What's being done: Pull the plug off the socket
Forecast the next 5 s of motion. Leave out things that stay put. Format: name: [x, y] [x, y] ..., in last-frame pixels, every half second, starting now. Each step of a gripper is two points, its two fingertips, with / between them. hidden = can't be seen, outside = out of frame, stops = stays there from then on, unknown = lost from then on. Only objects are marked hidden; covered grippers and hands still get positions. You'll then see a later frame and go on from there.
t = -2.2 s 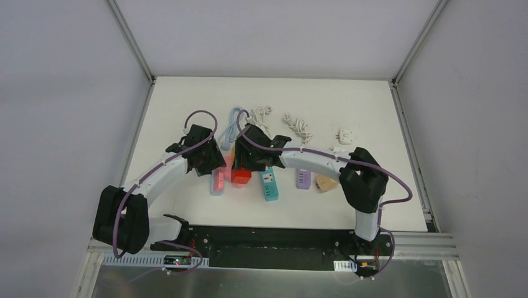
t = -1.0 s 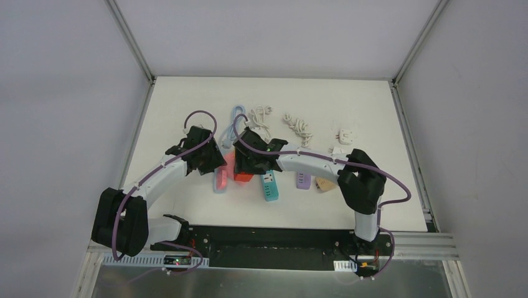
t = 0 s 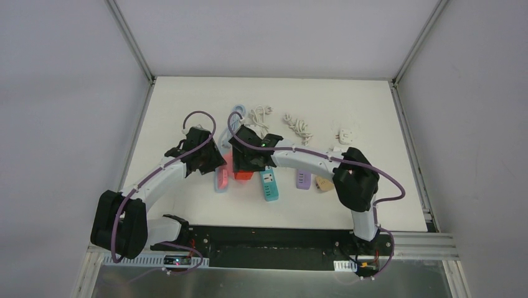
red cube adapter: [243, 169] [247, 168] [243, 167] [243, 167] [244, 167] [246, 167] [248, 166] [249, 162] [256, 156] [268, 149] [280, 142]
robot's left gripper: [214, 169]/[223, 165] [215, 169]/[223, 165] [217, 169]/[223, 165] [217, 169]/[222, 166] [217, 169]/[222, 166] [218, 168]/[222, 166] [218, 168]/[222, 166] [219, 168]/[223, 166] [219, 168]/[223, 165] [214, 166]/[228, 158] [195, 166]/[213, 156]
robot's right gripper: [236, 170]/[251, 170] [238, 170]/[252, 169] [237, 169]/[251, 169] [236, 169]/[251, 168] [236, 169]/[250, 168] [238, 169]/[252, 169] [241, 166]/[254, 167] [238, 168]/[253, 166] [249, 148]/[263, 149] [289, 146]/[302, 151] [278, 140]/[290, 145]

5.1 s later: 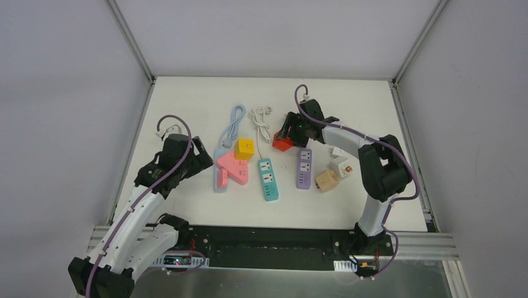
robot's left gripper: [191, 168]/[211, 158] [192, 170]/[214, 159] [202, 168]/[222, 159] [204, 174]/[224, 165] [211, 173]/[230, 163] [212, 176]/[231, 167] [213, 175]/[229, 167] stops
robot's right gripper: [278, 138]/[290, 143] [280, 133]/[300, 140] [249, 138]/[270, 141] [236, 147]/[256, 148] [238, 150]/[251, 151] [234, 155]/[252, 155] [237, 156]/[249, 157] stops

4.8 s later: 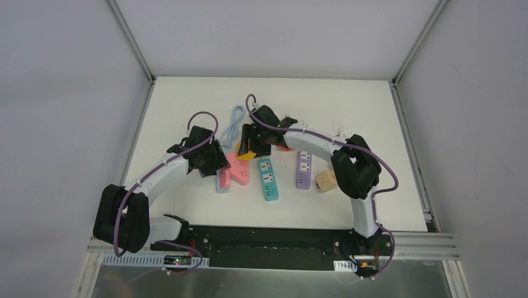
yellow cube adapter: [247, 149] [247, 148] [258, 141] [290, 133] [323, 137] [322, 131] [320, 120] stops
robot's left gripper: [214, 172]/[226, 166] [215, 172]/[226, 166] [215, 171]/[226, 166] [208, 168]/[229, 158] [197, 166]/[218, 156] [193, 169]/[215, 159] [192, 169]/[214, 159] [194, 181]/[215, 171] [192, 186]/[211, 176] [192, 185]/[210, 175] [210, 189]/[225, 179]
robot's right gripper: [240, 155]/[253, 156] [240, 154]/[253, 155] [242, 153]/[256, 153] [299, 128]/[312, 134] [317, 134]/[328, 143] [315, 130]/[331, 142] [309, 126]/[326, 137] [251, 179]/[270, 181] [216, 179]/[229, 181] [223, 177]/[226, 178] [234, 183]/[237, 183]

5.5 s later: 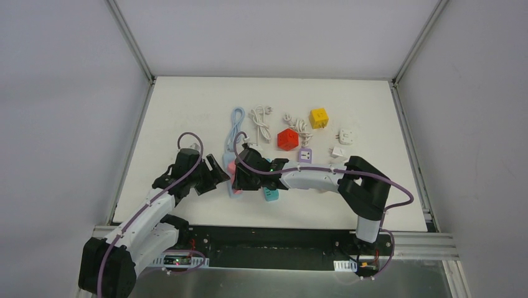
small pink plug: [237, 183] [238, 183] [238, 183] [239, 183] [238, 183] [238, 183] [239, 182] [246, 174] [284, 167] [309, 186] [305, 200]
robot's left gripper: [216, 184]/[229, 177] [219, 185]/[228, 179] [220, 182]/[229, 176] [221, 181]/[227, 177] [222, 183]/[226, 180] [224, 182]/[227, 180] [225, 182]/[227, 180] [224, 182]/[227, 180] [217, 189]/[228, 182] [208, 186]/[225, 178] [204, 188]/[224, 179]
robot's right gripper: [234, 186]/[241, 187] [235, 186]/[239, 186] [235, 185]/[238, 185] [234, 186]/[237, 186] [234, 186]/[237, 186] [234, 186]/[237, 185] [235, 185]/[238, 185] [235, 175]/[238, 175] [282, 169]/[285, 170] [304, 189]/[307, 191] [297, 201]/[310, 207]

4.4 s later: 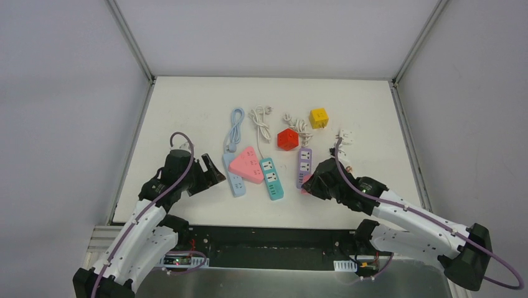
pink triangular adapter: [247, 166] [247, 166] [247, 166] [247, 166] [246, 165] [245, 164] [243, 164] [240, 163] [235, 166] [231, 165] [228, 164]
small pink plug: [309, 184] [305, 200] stops
light blue power strip: [234, 175] [234, 175] [234, 175] [234, 175] [233, 175] [232, 175] [232, 175] [230, 175] [222, 176] [218, 176] [217, 176]
robot's left gripper: [209, 184]/[224, 177] [204, 189]/[224, 180] [211, 179]/[229, 170] [223, 180]/[235, 174] [228, 183]/[233, 180] [226, 184]/[230, 182] [226, 183]/[229, 182] [221, 184]/[226, 181] [211, 187]/[223, 181] stops
robot's right gripper: [304, 186]/[307, 188] [299, 202]/[308, 205] [297, 184]/[316, 191] [267, 167]/[279, 170] [254, 170]/[260, 171] [252, 172]/[263, 176] [245, 172]/[261, 177] [240, 171]/[250, 176] [231, 176]/[240, 182] [233, 168]/[241, 175] [230, 167]/[233, 171]

